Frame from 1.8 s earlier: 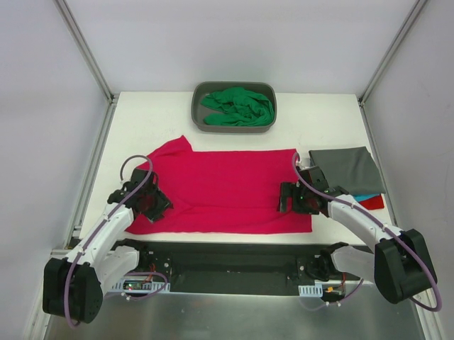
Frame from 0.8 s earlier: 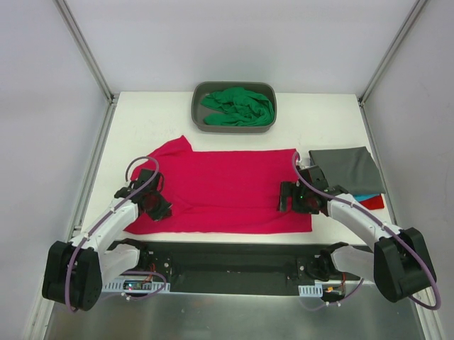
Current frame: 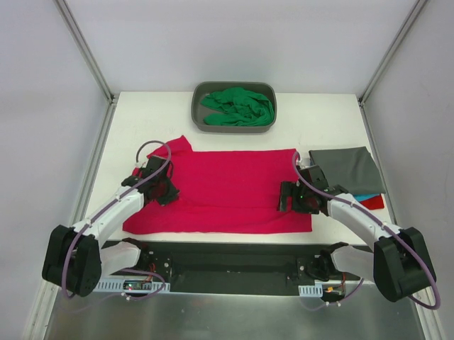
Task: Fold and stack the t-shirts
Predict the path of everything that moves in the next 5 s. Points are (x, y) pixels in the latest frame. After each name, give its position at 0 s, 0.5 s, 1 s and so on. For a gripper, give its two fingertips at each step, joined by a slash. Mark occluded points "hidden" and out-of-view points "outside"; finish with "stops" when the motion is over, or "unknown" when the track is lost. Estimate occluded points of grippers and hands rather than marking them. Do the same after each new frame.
robot's left gripper: (178, 197)/(178, 197) (189, 178)/(189, 178) (194, 178)/(206, 175) (173, 142)/(196, 141) (168, 129)/(186, 129) (182, 139)/(194, 137) (186, 139)/(189, 139) (189, 136)/(190, 136) (197, 145)/(198, 145) (180, 162)/(180, 162) (170, 195)/(185, 184)
robot's right gripper: (278, 209)/(300, 210) (279, 209)/(300, 210) (279, 209)/(301, 210) (282, 196)/(304, 197) (286, 197)/(308, 199) stops

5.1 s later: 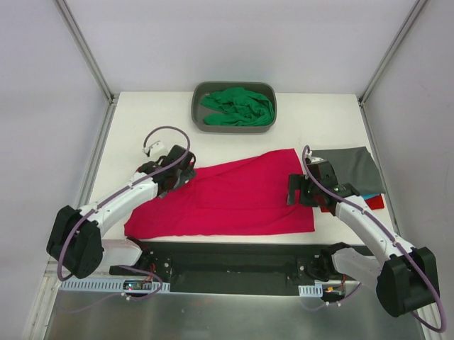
crimson t-shirt: (221, 198) (220, 198) (220, 198) (220, 198) (220, 197) (218, 195) (216, 193) stops
robot's left gripper: (167, 187)/(189, 174) (180, 150)/(200, 150) (182, 161)/(196, 161) (187, 165)/(195, 165) (184, 160)/(184, 160) (166, 145)/(166, 145) (172, 127)/(173, 127) (163, 118)/(163, 117) (164, 120)/(164, 120) (164, 128)/(164, 128) (164, 130)/(164, 130)
robot's right gripper: (288, 200)/(311, 201) (288, 200)/(311, 202) (288, 203)/(311, 204) (288, 204)/(311, 205) (288, 204)/(311, 205) (290, 202)/(313, 204) (289, 157)/(312, 162) (287, 143)/(305, 148) (287, 145)/(301, 148) (292, 147)/(295, 148) (293, 148)/(293, 148)

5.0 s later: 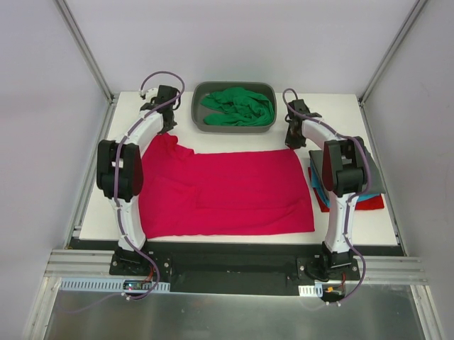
crimson t-shirt: (216, 191) (217, 193) (219, 198) (219, 202) stops
robot's left gripper: (164, 130)/(164, 130) (156, 147)/(157, 147) (148, 177)/(148, 177) (142, 185)/(142, 185) (134, 184)/(135, 184) (134, 198)/(134, 198) (133, 207)/(133, 206) (135, 215)/(135, 215) (141, 202)/(142, 202) (150, 181)/(151, 181) (152, 184)/(153, 184)
robot's right gripper: (293, 148)/(293, 148) (289, 154)/(289, 154) (294, 163)/(294, 163) (297, 161)/(297, 161) (301, 162)/(301, 162) (302, 165)/(302, 165) (302, 171)/(302, 171) (300, 184)/(307, 184) (271, 184)/(287, 181) (201, 214)/(211, 202) (172, 216)/(181, 204)

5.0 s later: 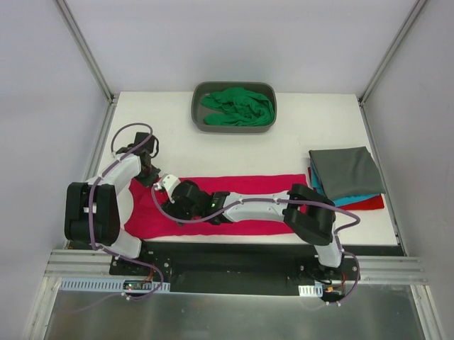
robot's left gripper: (152, 184)/(153, 184) (150, 186)/(151, 185) (150, 186)/(150, 186) (149, 187)/(149, 187) (149, 188)/(149, 187) (148, 188)/(149, 187) (146, 207)/(147, 207) (138, 224)/(141, 218) (132, 222)/(142, 197) (139, 225)/(153, 203) (137, 229)/(152, 208)
robot's right gripper: (172, 215)/(181, 204) (169, 215)/(179, 202) (182, 207)/(190, 198) (183, 211)/(188, 204) (172, 215)/(177, 207) (175, 210)/(175, 210) (177, 219)/(177, 219) (178, 220)/(179, 218) (180, 228)/(188, 209) (169, 237)/(176, 218) (180, 241)/(186, 222)

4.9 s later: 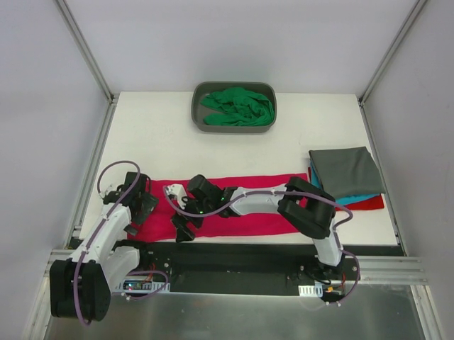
crimson t-shirt: (221, 207) (221, 207) (225, 189) (221, 188) (221, 188) (221, 188) (211, 182) (203, 176) stops
robot's left gripper: (137, 229)/(152, 208) (137, 228)/(152, 207) (146, 184)/(162, 168) (154, 147)/(169, 132) (144, 132)/(161, 115) (174, 160)/(193, 147) (162, 146)/(179, 132) (161, 129)/(178, 116) (203, 181)/(228, 186) (227, 237)/(238, 249) (227, 246)/(234, 254)
robot's right gripper: (176, 241)/(183, 223) (214, 205)/(230, 191) (252, 190)/(273, 187) (228, 215)/(248, 208) (242, 210)/(264, 203) (249, 226)/(269, 217) (238, 225)/(258, 216) (238, 205)/(259, 198) (268, 206)/(290, 207) (263, 212)/(284, 215) (259, 214)/(279, 215)

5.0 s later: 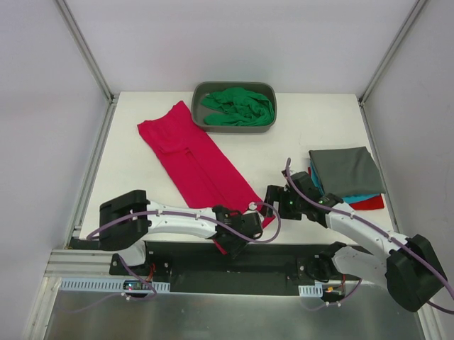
crimson t-shirt: (203, 176) (203, 176) (202, 175) (201, 174) (201, 174) (202, 175) (201, 174) (194, 163) (191, 158) (189, 155) (188, 154)
robot's left gripper: (227, 246)/(234, 254) (227, 244)/(230, 247) (221, 238)/(228, 245) (220, 224)/(227, 229) (224, 229)/(224, 229) (225, 237)/(226, 237) (225, 229)/(226, 230) (208, 204)/(209, 204) (189, 185)/(189, 185) (177, 169)/(178, 169) (174, 166)/(174, 165)
robot's right gripper: (259, 214)/(279, 215) (258, 213)/(276, 215) (257, 214)/(275, 216) (256, 218)/(273, 219) (261, 222)/(269, 223) (268, 217)/(268, 217) (264, 208)/(264, 208) (241, 177)/(241, 177) (226, 158)/(226, 158) (214, 144)/(214, 144) (212, 144)/(212, 144)

